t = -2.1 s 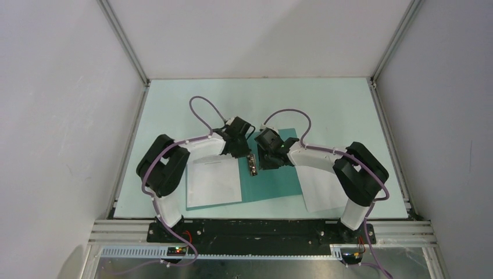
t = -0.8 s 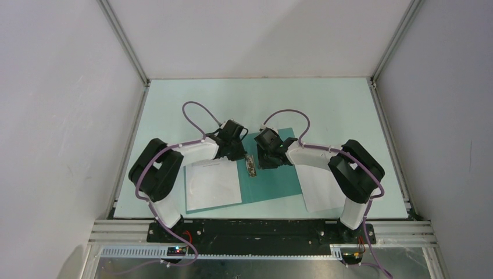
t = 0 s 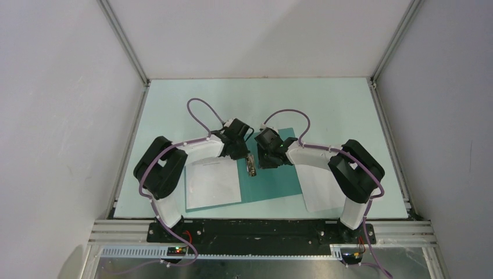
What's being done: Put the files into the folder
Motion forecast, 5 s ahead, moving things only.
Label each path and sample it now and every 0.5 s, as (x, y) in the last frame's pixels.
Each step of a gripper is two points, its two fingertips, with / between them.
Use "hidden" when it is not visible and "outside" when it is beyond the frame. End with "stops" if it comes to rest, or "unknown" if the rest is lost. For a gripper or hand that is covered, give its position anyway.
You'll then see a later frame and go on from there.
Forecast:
robot's right gripper: (259, 167)/(264, 166) (259, 167)/(264, 166) (259, 167)/(264, 166) (255, 169)/(260, 168) (254, 171)/(258, 170) stops

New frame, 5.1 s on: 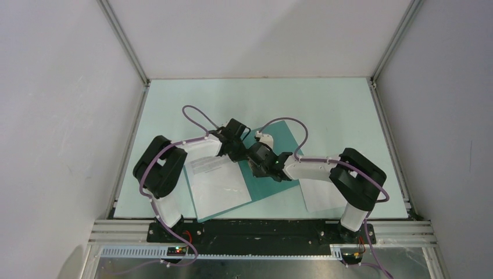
robot's right gripper: (255, 171)/(256, 171) (257, 171)/(257, 171) (267, 170)/(269, 170) (253, 172)/(257, 171) (254, 174)/(257, 173) (254, 173)/(257, 172) (254, 172)/(256, 172) (256, 172)/(256, 172) (257, 172)/(257, 172) (262, 162)/(262, 162) (259, 154)/(260, 154)

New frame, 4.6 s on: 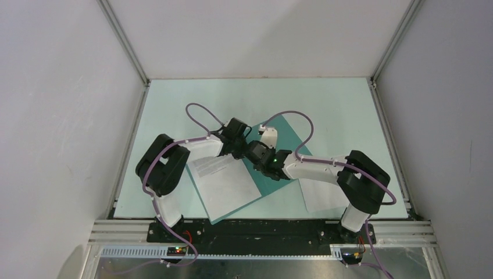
white printed sheet: (221, 180) (216, 170) stops
robot's left gripper: (249, 156)/(249, 156) (250, 159)/(251, 159) (244, 148)/(251, 147) (226, 137)/(233, 135) (222, 144)/(229, 142) (219, 145)/(229, 143) (216, 146)/(232, 142) (216, 145)/(233, 142) (216, 146)/(233, 142) (226, 142)/(245, 140) (283, 140)/(301, 144)
robot's right gripper: (261, 160)/(261, 160) (259, 154)/(260, 154) (258, 168)/(260, 168) (244, 173)/(244, 173) (241, 151)/(241, 151) (252, 143)/(252, 143) (252, 178)/(252, 178) (242, 158)/(242, 158) (242, 152)/(242, 152) (250, 132)/(258, 135) (314, 163)/(330, 178)

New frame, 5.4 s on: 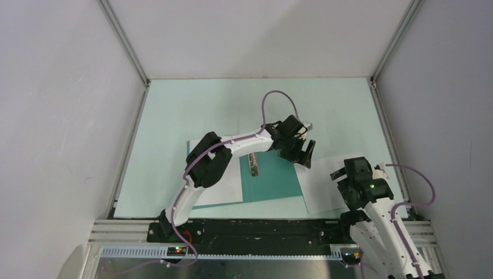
white printed sheet: (337, 182) (336, 181) (331, 169) (329, 164) (320, 146) (304, 140) (299, 139) (299, 141) (291, 140) (279, 139) (281, 160)
robot's left gripper: (293, 160)/(310, 166) (294, 160)/(310, 166) (294, 157)/(310, 162) (299, 159)/(303, 159) (294, 133)/(294, 133) (281, 138)/(281, 138) (281, 131)/(281, 131) (279, 135)/(279, 135) (270, 148)/(275, 142) (237, 157)/(251, 152) (237, 161)/(239, 161)
robot's right gripper: (334, 180)/(346, 201) (333, 185)/(341, 207) (328, 172)/(335, 193) (328, 171)/(335, 192) (323, 170)/(331, 190) (307, 148)/(312, 168) (302, 145)/(305, 164) (301, 144)/(301, 162) (301, 146)/(301, 146) (291, 148)/(291, 148) (294, 160)/(294, 160)

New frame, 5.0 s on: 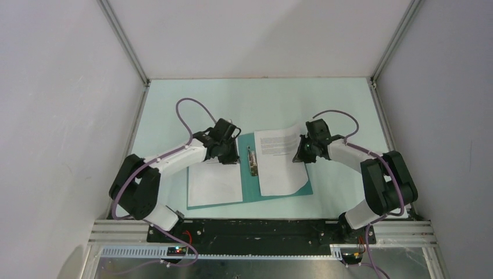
white printed sheet: (281, 161) (289, 148) (293, 135) (279, 118) (277, 128) (280, 161) (284, 182) (285, 185) (287, 182) (286, 173) (280, 166)
robot's left gripper: (237, 162)/(239, 161) (240, 157)/(255, 154) (252, 147)/(263, 138) (260, 131)/(261, 119) (258, 129)/(258, 122) (267, 158)/(267, 157) (263, 177)/(268, 171) (263, 182)/(271, 175) (254, 179)/(261, 176) (236, 167)/(237, 167) (230, 167)/(230, 167)
robot's right gripper: (294, 160)/(294, 160) (297, 145)/(297, 145) (292, 125)/(292, 125) (285, 109)/(285, 109) (290, 121)/(290, 121) (293, 152)/(293, 152) (294, 175)/(294, 175) (299, 185)/(299, 185) (302, 182)/(302, 182) (300, 174)/(300, 174) (293, 166)/(293, 166)

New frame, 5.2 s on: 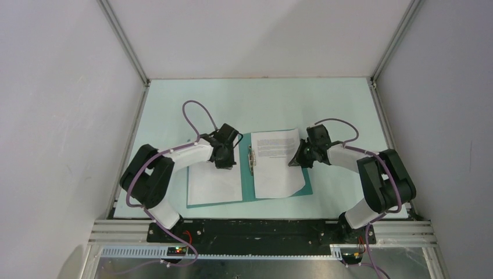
robot's left gripper: (230, 167)/(230, 167) (230, 167)/(230, 167) (231, 166)/(231, 166) (231, 166)/(231, 166) (230, 166)/(230, 166) (231, 164)/(231, 164) (231, 164)/(231, 164) (232, 165)/(232, 165) (232, 165)/(232, 165) (232, 164)/(232, 164) (236, 159)/(236, 159)
robot's right gripper: (290, 164)/(290, 164) (288, 163)/(288, 163) (288, 163)/(290, 164) (286, 161)/(295, 164) (286, 159)/(300, 163) (286, 152)/(301, 157) (283, 153)/(299, 157) (284, 155)/(300, 159) (284, 156)/(301, 160) (289, 156)/(306, 160) (293, 156)/(310, 159)

